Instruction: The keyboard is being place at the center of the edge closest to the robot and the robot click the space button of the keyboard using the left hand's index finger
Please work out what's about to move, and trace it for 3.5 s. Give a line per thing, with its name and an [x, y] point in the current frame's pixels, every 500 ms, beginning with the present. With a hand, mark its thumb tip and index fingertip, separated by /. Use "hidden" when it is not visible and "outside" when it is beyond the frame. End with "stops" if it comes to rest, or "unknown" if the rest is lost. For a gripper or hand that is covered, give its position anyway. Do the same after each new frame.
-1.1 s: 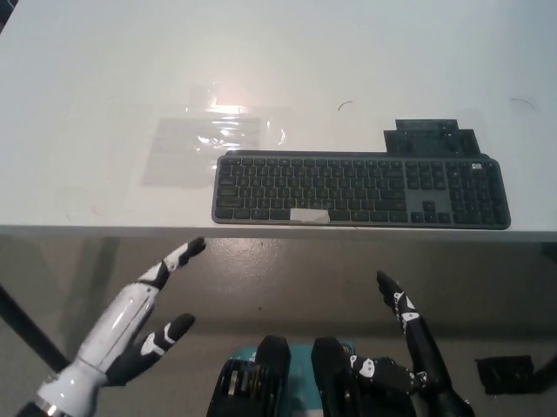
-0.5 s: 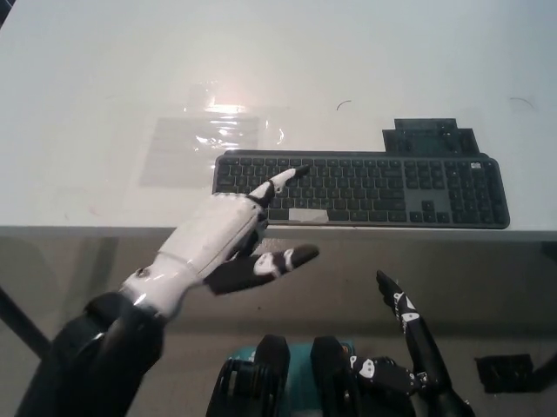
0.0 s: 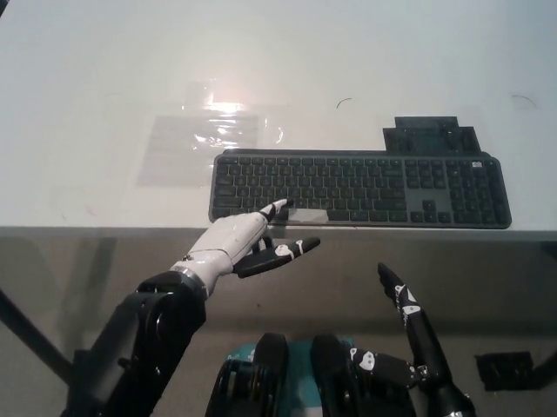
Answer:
left robot hand: [318, 241]/[292, 202] [323, 252]/[298, 213] [334, 255]/[309, 214] [340, 251]/[315, 209] [346, 269]/[327, 209] [355, 302]/[346, 215] [245, 339]/[256, 237] [211, 338]/[224, 293]

